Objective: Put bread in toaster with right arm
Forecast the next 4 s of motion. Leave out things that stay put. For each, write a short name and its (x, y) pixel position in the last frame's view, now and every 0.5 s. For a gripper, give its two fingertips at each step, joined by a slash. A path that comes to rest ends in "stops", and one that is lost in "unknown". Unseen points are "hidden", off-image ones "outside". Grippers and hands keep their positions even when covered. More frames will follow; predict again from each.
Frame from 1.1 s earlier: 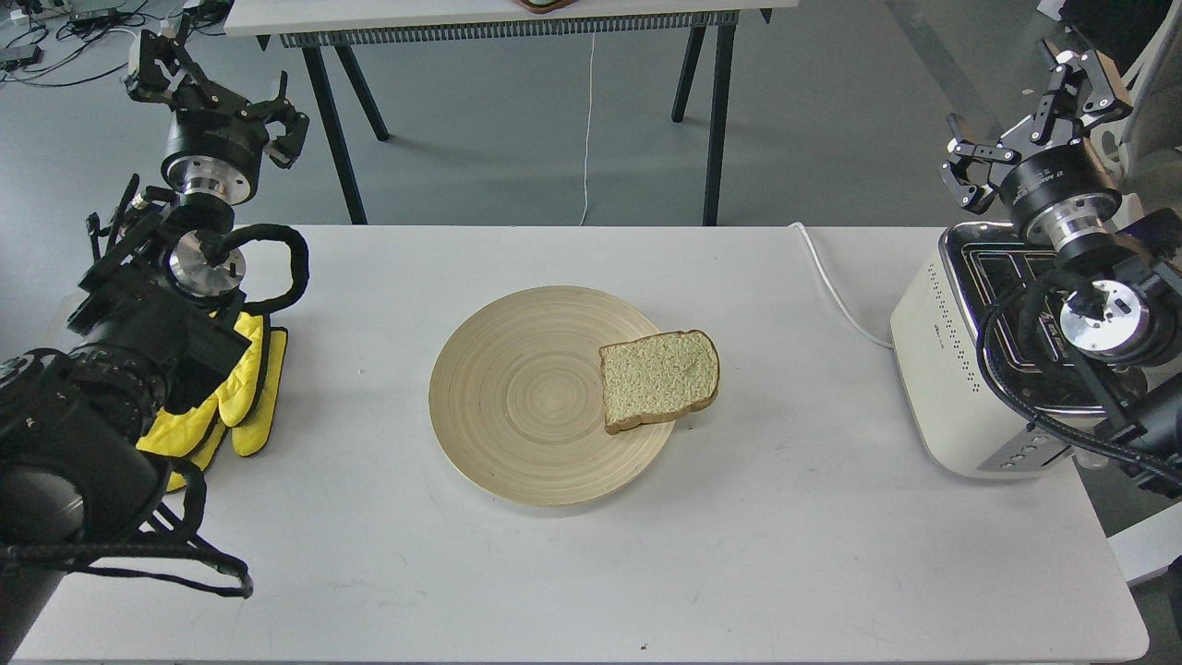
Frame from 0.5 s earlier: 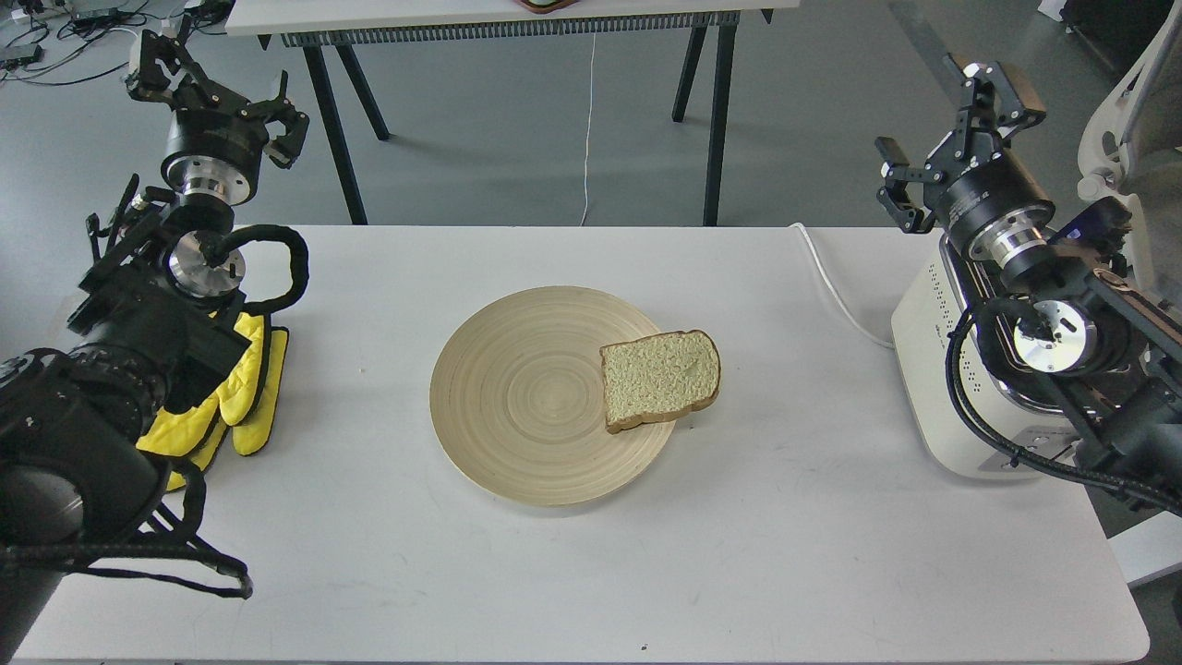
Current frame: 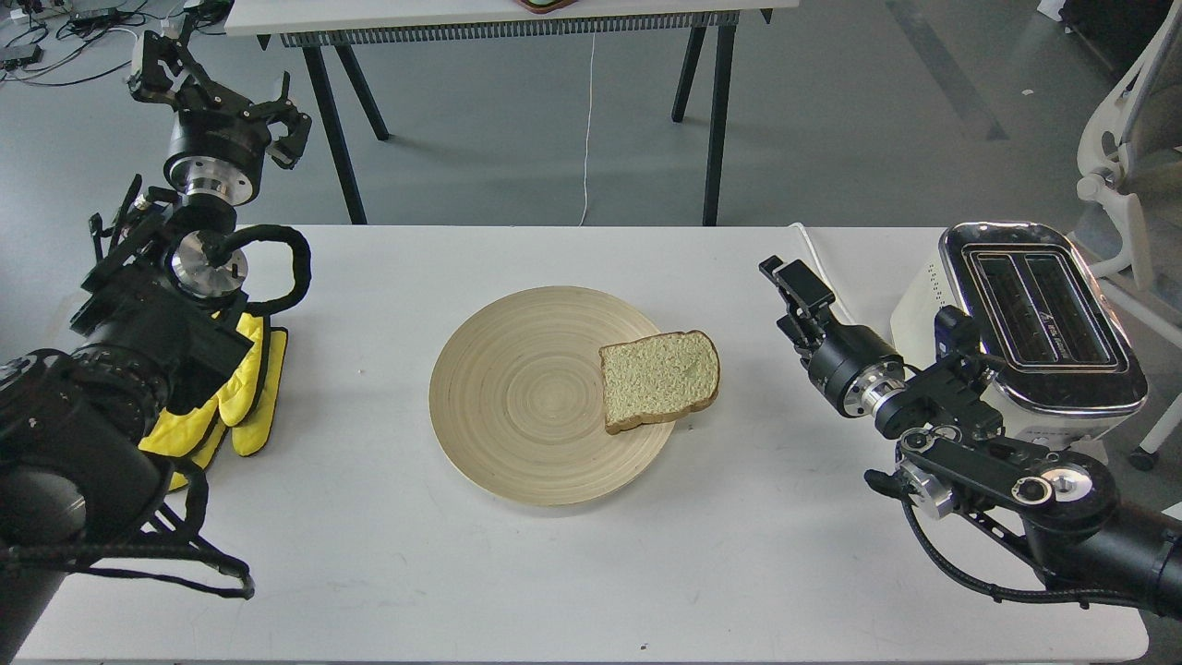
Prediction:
slice of bread: (659, 379) (666, 366) (676, 349) (776, 285) (1046, 214) (1089, 274) (1064, 286) (1034, 295) (1008, 303)
robot's right gripper: (752, 283)/(771, 332) (700, 346)/(715, 370) (691, 347)/(695, 352) (849, 222)/(851, 224) (1116, 186)/(1120, 187) (1129, 247)/(1134, 248) (1034, 247)/(1102, 259) (1058, 100)/(1102, 142) outside/(977, 84)

